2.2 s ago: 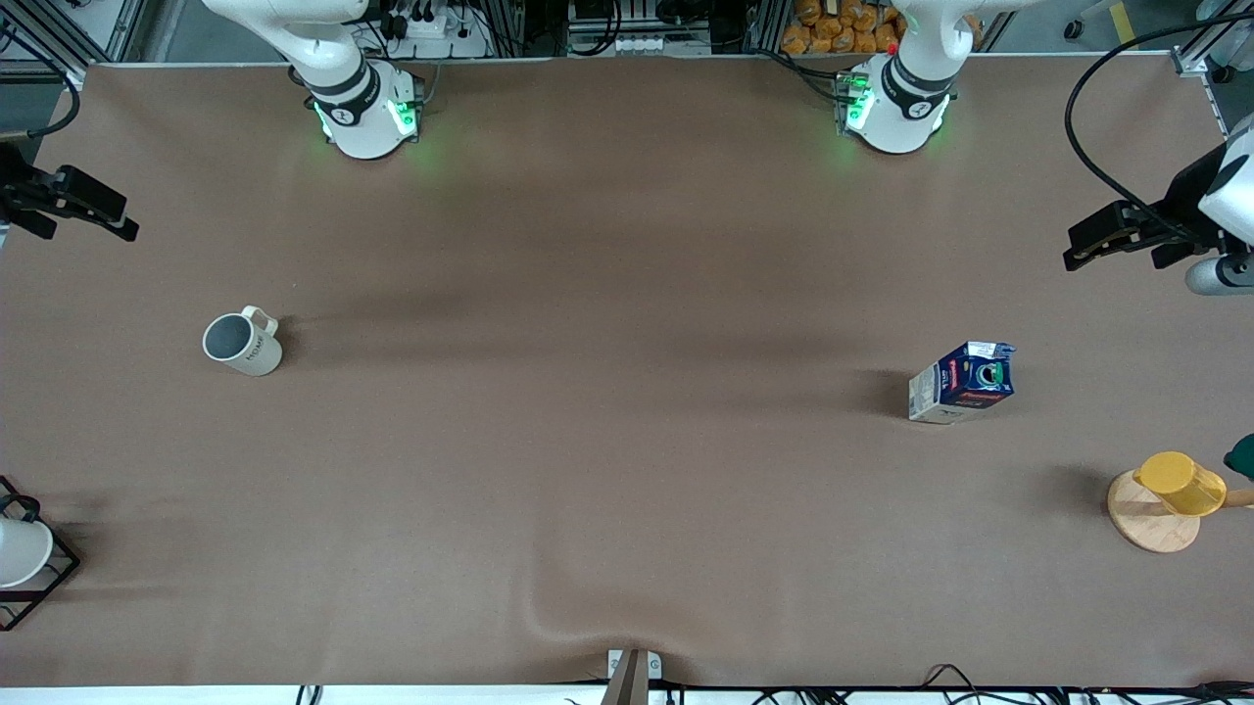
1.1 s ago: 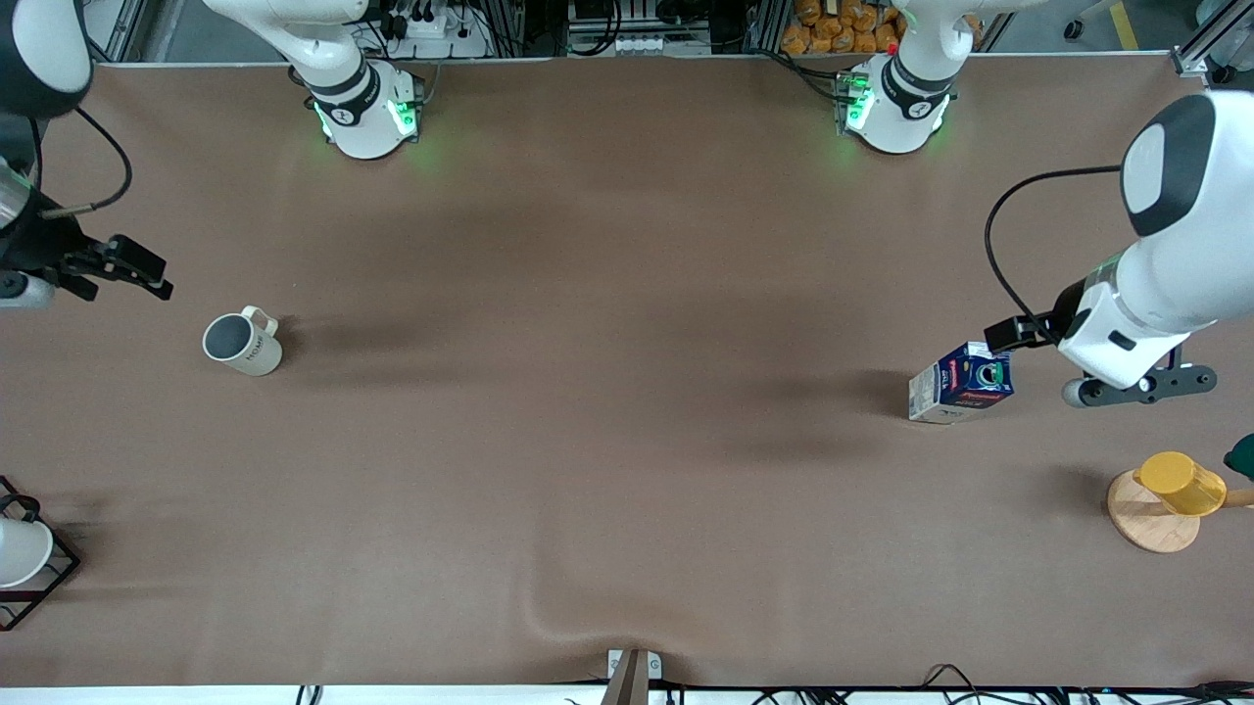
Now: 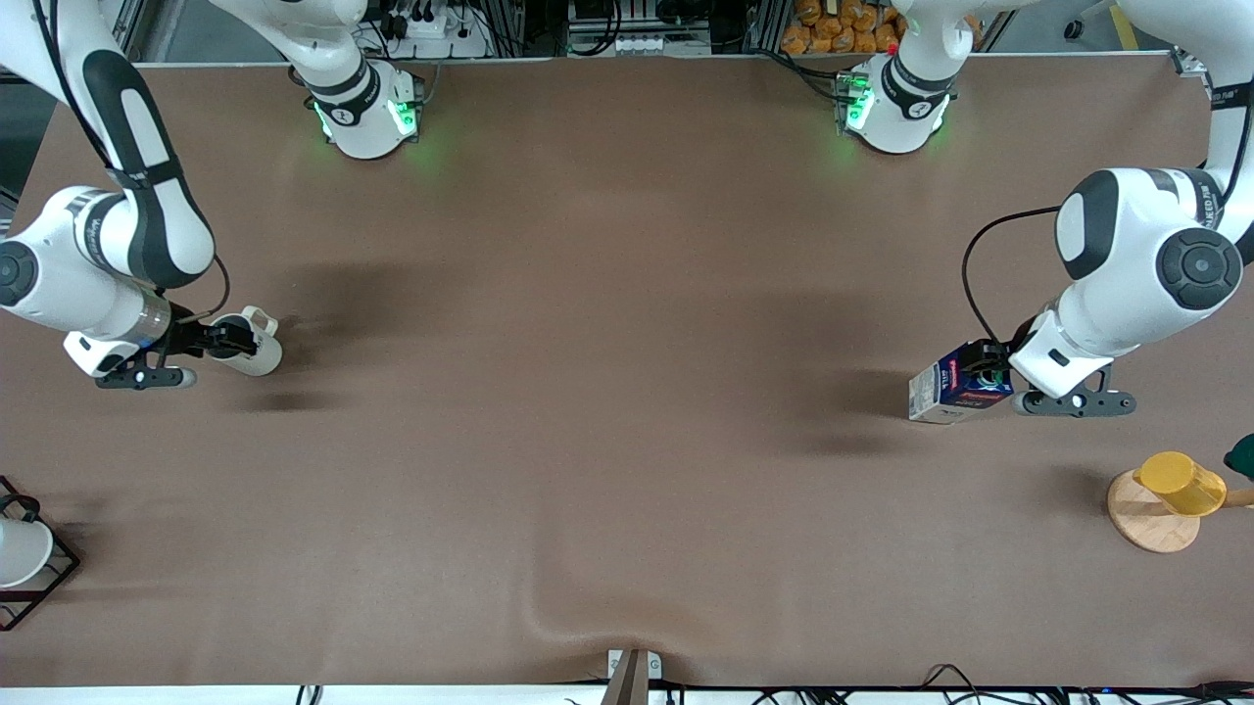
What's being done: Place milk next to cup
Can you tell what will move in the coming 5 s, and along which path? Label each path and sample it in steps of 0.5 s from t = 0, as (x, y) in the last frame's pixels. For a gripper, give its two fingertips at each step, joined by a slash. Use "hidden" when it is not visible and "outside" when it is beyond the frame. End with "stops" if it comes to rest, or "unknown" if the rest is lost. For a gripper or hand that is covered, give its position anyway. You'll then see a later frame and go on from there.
white mug with grey inside: (243, 341) (253, 339) (255, 339) (256, 339) (253, 340) (253, 342) (326, 340) hidden hidden hidden (621, 345)
blue and white milk carton: (962, 382) (962, 382) (962, 382) (962, 382) (962, 382) (962, 384) (963, 391) (967, 395) (967, 393) (950, 391) (919, 385)
robot's left gripper: (967, 372)/(1029, 373) (970, 368)/(1032, 371) (968, 369)/(1030, 371) (963, 373)/(1023, 376) (962, 375)/(1012, 377) (965, 377)/(1004, 379) (969, 382)/(1008, 384) (975, 385)/(1012, 387) (976, 381)/(1012, 383) (962, 382)/(998, 384) (929, 374)/(966, 375)
robot's right gripper: (201, 351)/(250, 349) (218, 356)/(261, 355) (223, 356)/(268, 352) (230, 338)/(272, 336) (250, 342)/(270, 342) (264, 343)/(267, 343) (328, 339)/(331, 340) (513, 338)/(516, 338) (614, 353)/(616, 354) (624, 341)/(647, 350) (525, 343)/(577, 367)

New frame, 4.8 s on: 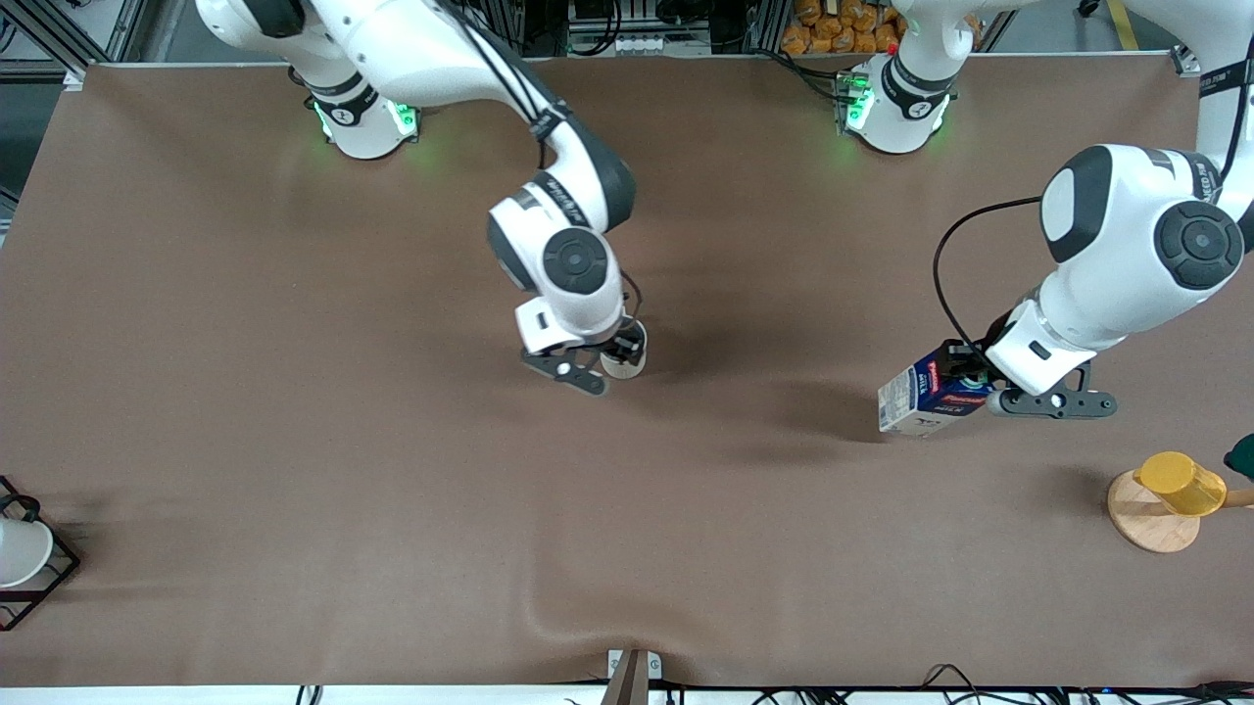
blue and white milk carton: (933, 390) (873, 366) (800, 331) (732, 292) (683, 267) (655, 264) (643, 276) (631, 276) stops
robot's left gripper: (943, 378)/(979, 380) (889, 356)/(925, 359) (803, 316)/(839, 321) (726, 275)/(760, 277) (669, 247)/(702, 247) (634, 244)/(667, 244) (623, 256)/(656, 256) (612, 256)/(644, 257) (608, 260)/(640, 260) (606, 268)/(643, 265) (591, 271)/(648, 267)
robot's right gripper: (572, 338)/(618, 358) (420, 363)/(477, 387) (242, 366)/(309, 376) (52, 284)/(130, 283) (38, 275)/(118, 273) (48, 284)/(129, 281) (48, 290)/(132, 288) (64, 294)/(145, 291) (63, 297)/(139, 293) (58, 287)/(138, 284) (60, 283)/(139, 280)

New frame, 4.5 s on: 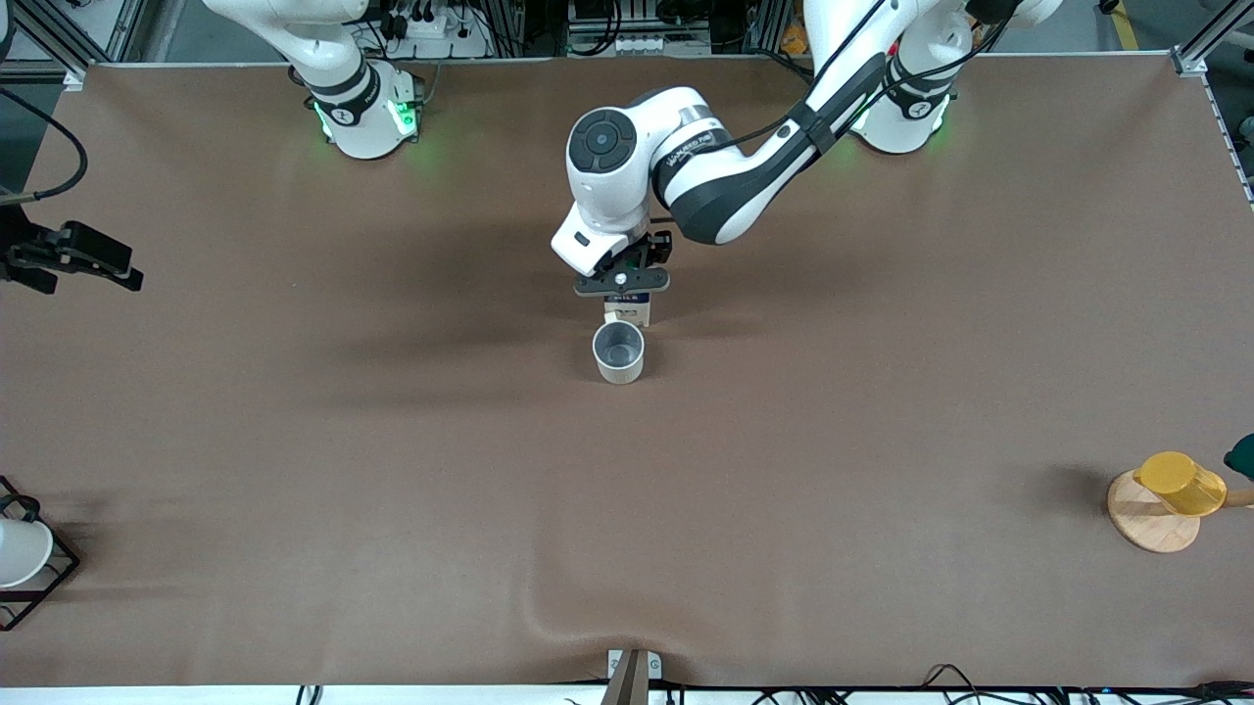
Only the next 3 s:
robot's left gripper: (606, 268)/(643, 266) (591, 272)/(648, 268) (649, 311)/(714, 297) (783, 368)/(847, 341) (911, 356)/(982, 331) (1055, 282)/(1138, 269) (1098, 258)/(1182, 251)

